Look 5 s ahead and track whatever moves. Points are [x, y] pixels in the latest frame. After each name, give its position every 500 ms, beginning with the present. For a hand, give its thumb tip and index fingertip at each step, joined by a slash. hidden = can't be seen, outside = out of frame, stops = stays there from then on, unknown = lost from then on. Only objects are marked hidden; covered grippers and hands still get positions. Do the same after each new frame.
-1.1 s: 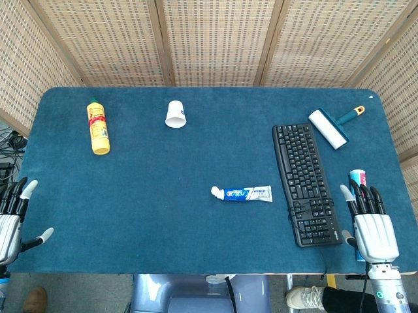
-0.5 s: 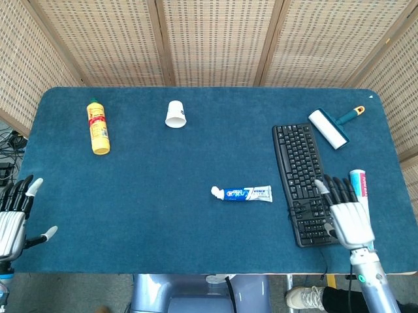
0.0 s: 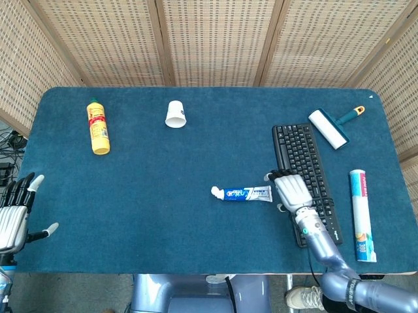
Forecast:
blue and white toothpaste tube: [243, 194] [243, 194] [242, 194] [241, 195] [232, 192] [215, 179] [197, 174] [191, 174] [187, 179] [189, 178] [192, 175]
left robot hand: [57, 224]/[43, 176] [57, 223]/[44, 175] [58, 223]/[43, 175] [58, 223]/[44, 175] [65, 220]/[50, 172] [116, 195]/[106, 139] [162, 184]/[155, 130] [191, 180]/[186, 129] [202, 176]/[197, 127] [199, 172]/[193, 125] [192, 166]/[184, 123]
right robot hand: [279, 205]/[266, 178] [261, 205]/[249, 182] [257, 203]/[246, 185] [252, 201]/[242, 186] [245, 199]/[236, 184] [231, 187]/[221, 173] [213, 183]/[204, 168] [206, 183]/[197, 168] [202, 186]/[192, 171] [201, 186]/[192, 169] [204, 183]/[195, 167]

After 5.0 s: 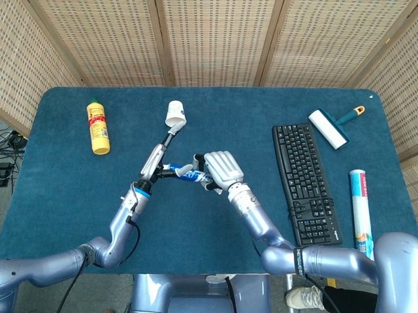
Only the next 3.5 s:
blue and white toothpaste tube: [192, 175] [192, 172] [192, 175] [187, 182] [189, 181] [211, 179] [219, 189] [221, 190]
left robot hand: [192, 166]/[184, 123] [186, 164]/[179, 122] [185, 158]/[179, 121] [188, 160]/[184, 124] [185, 160]/[181, 124] [145, 156]/[136, 112] [113, 170]/[96, 121] [80, 190]/[59, 140]
right robot hand: [204, 183]/[195, 167] [204, 181]/[195, 164] [205, 181]/[195, 166] [205, 183]/[194, 171] [207, 182]/[196, 170] [226, 183]/[216, 165] [240, 193]/[226, 150] [259, 192]/[240, 151]

